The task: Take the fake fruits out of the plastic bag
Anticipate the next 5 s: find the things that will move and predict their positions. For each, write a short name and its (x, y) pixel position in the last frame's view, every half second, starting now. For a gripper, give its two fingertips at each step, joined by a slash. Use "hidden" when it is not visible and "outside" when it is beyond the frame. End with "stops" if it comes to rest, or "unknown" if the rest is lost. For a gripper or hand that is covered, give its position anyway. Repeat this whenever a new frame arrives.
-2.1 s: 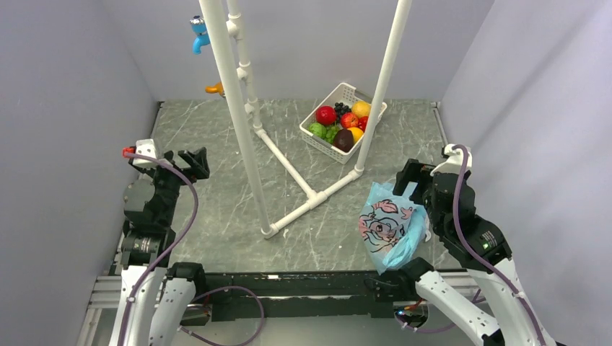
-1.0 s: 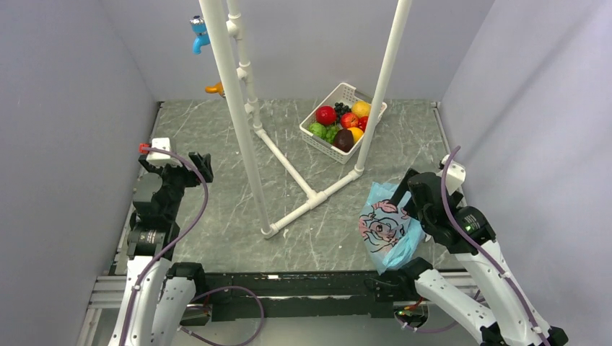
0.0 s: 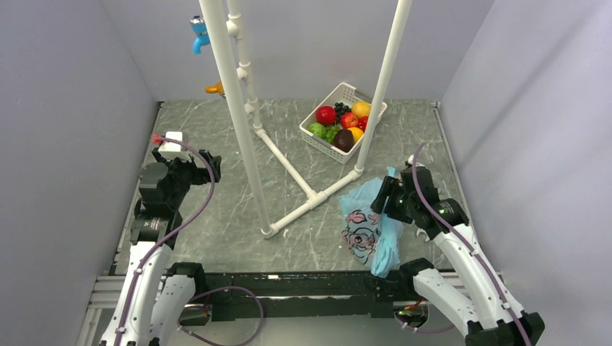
light blue printed plastic bag: (373, 225) (349, 212) (327, 193) (304, 176) (279, 168) (262, 170) stops
robot's left gripper: (190, 155)/(219, 156) (213, 154)/(239, 160) (245, 149)/(264, 156) (226, 142)/(250, 152) (221, 143)/(246, 153) (235, 152)/(255, 162) (229, 150)/(250, 158) (230, 153)/(247, 159) (239, 158)/(239, 158) (238, 157)/(238, 157) (227, 157)/(227, 157)
robot's right gripper: (373, 206)/(391, 212) (349, 210)/(357, 211) (343, 196)/(343, 196) (300, 159)/(301, 159) (266, 142)/(268, 142) (260, 159)/(274, 157) (264, 171)/(277, 167) (260, 171)/(270, 168) (262, 178)/(268, 177) (265, 180)/(267, 179) (283, 188)/(283, 188)

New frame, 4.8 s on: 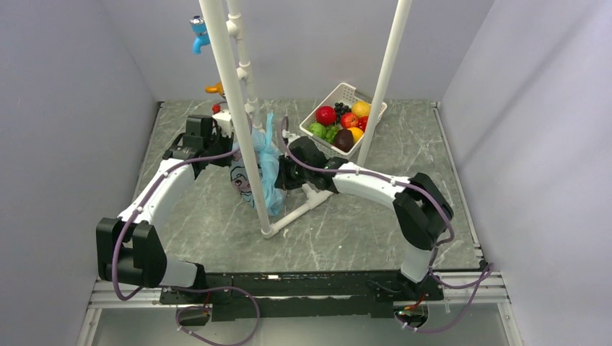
light blue printed plastic bag: (258, 171) (261, 174) (259, 176) (259, 177) (259, 178) (261, 177) (263, 177) (268, 178) stops
robot's left gripper: (232, 157)/(232, 157) (226, 157)/(226, 157) (228, 157)/(228, 157) (227, 159)/(234, 162) (223, 154)/(245, 163) (254, 135)/(270, 147) (261, 148)/(262, 149) (245, 141)/(245, 141) (241, 139)/(241, 139) stops
robot's right gripper: (276, 185)/(277, 185) (293, 190)/(293, 190) (265, 162)/(278, 155) (277, 178)/(277, 177) (274, 178)/(274, 177) (274, 177)/(274, 177) (276, 181)/(277, 181) (292, 195)/(292, 195) (293, 200)/(302, 195) (269, 174)/(288, 167) (292, 188)/(295, 187)

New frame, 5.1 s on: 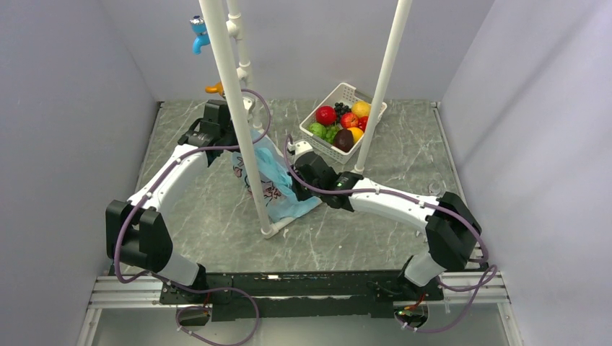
light blue printed plastic bag: (272, 181) (272, 182) (272, 182) (269, 180) (268, 180) (269, 180) (271, 183) (271, 183) (268, 180) (261, 173) (250, 163)
robot's left gripper: (238, 140)/(238, 140) (233, 139)/(233, 139) (216, 148)/(237, 149) (222, 178)/(241, 172) (242, 186)/(242, 186) (247, 181)/(247, 181) (248, 184)/(248, 184) (245, 179)/(245, 179) (243, 182)/(243, 182) (211, 132)/(211, 132) (174, 116)/(174, 116)
robot's right gripper: (294, 188)/(294, 188) (296, 191)/(297, 190) (292, 191)/(293, 191) (285, 191)/(286, 191) (285, 191)/(286, 190) (271, 168)/(285, 160) (236, 156)/(246, 147) (240, 158)/(251, 150) (249, 150)/(255, 145) (257, 115)/(257, 114) (301, 81)/(302, 81)

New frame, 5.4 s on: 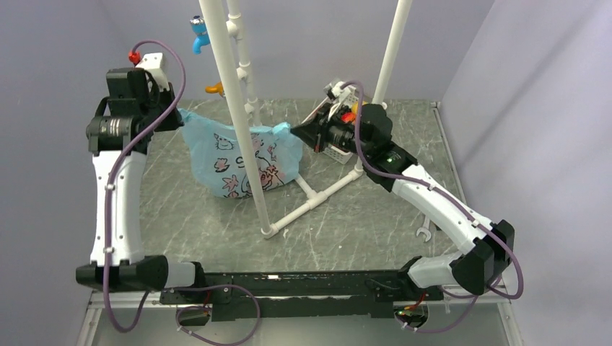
light blue printed plastic bag: (242, 156) (246, 162) (250, 168) (251, 167) (252, 167) (252, 170) (252, 178) (249, 180) stops
robot's left gripper: (181, 116)/(181, 116) (171, 134)/(192, 132) (183, 176)/(211, 167) (200, 169)/(223, 161) (209, 166)/(225, 161) (192, 167)/(192, 167) (180, 136)/(180, 136) (198, 158)/(198, 158) (184, 153)/(184, 153) stops
robot's right gripper: (291, 129)/(292, 129) (297, 165)/(297, 165) (293, 183)/(294, 183) (291, 184)/(291, 184) (289, 183)/(289, 183) (311, 189)/(311, 189) (320, 221)/(321, 221) (294, 180)/(310, 164) (282, 170)/(296, 150) (292, 202)/(301, 192) (262, 172)/(273, 153)

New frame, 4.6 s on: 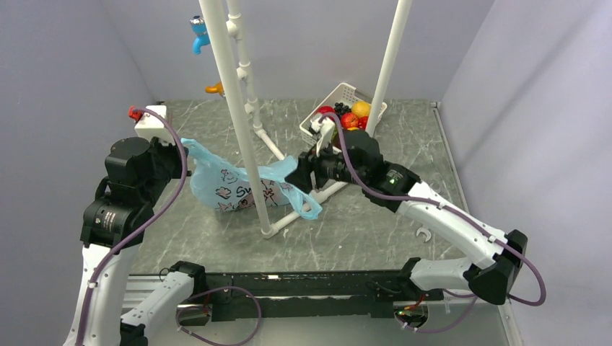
light blue printed plastic bag: (246, 183) (245, 184) (244, 184) (244, 180) (250, 162) (250, 168) (250, 165) (243, 167) (240, 169) (247, 182) (255, 192)
red fake fruit: hidden hidden hidden hidden hidden (263, 175) (264, 170) (240, 183) (239, 182) (240, 185) hidden
orange-yellow fake fruit: hidden hidden hidden hidden hidden hidden (244, 171) (226, 187) (221, 185) hidden hidden
robot's left gripper: (187, 148)/(187, 148) (184, 150)/(184, 150) (184, 152)/(184, 152) (170, 158)/(194, 158) (204, 196)/(227, 191) (227, 180)/(242, 161) (228, 191)/(229, 191) (224, 202)/(224, 202) (212, 203)/(232, 189) (200, 196)/(225, 183) (204, 210)/(228, 198)
robot's right gripper: (286, 179)/(298, 166) (252, 175)/(260, 157) (242, 171)/(248, 160) (245, 158)/(245, 158) (259, 138)/(259, 138) (259, 136)/(259, 136) (262, 121)/(262, 121) (258, 116)/(264, 115) (251, 164)/(274, 153) (284, 193)/(292, 189) (308, 216)/(312, 214)

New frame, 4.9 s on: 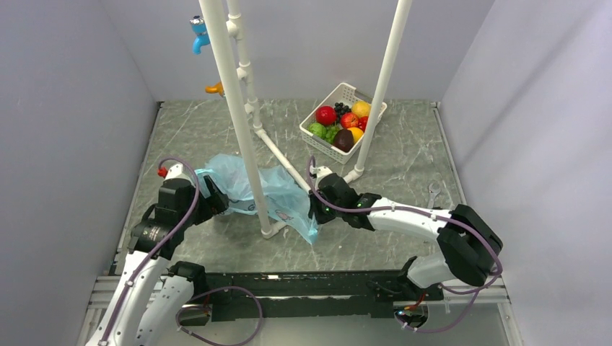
light blue printed plastic bag: (254, 192) (256, 193) (256, 194) (251, 189) (254, 191) (257, 193) (251, 190) (257, 192) (260, 192) (248, 192) (241, 191)
robot's left gripper: (203, 210)/(227, 198) (214, 213)/(231, 205) (226, 213)/(235, 208) (231, 210)/(235, 208) (231, 212)/(233, 211) (232, 214)/(234, 213) (236, 211)/(237, 211) (218, 214)/(239, 203) (231, 215)/(237, 212) (198, 208)/(198, 208) (181, 223)/(203, 204)
robot's right gripper: (309, 215)/(310, 214) (296, 201)/(315, 189) (271, 185)/(271, 184) (258, 187)/(259, 186) (270, 203)/(273, 200) (273, 202)/(282, 197) (250, 193)/(259, 187) (272, 209)/(282, 206) (281, 210)/(289, 208) (267, 217)/(276, 213) (264, 215)/(278, 206)

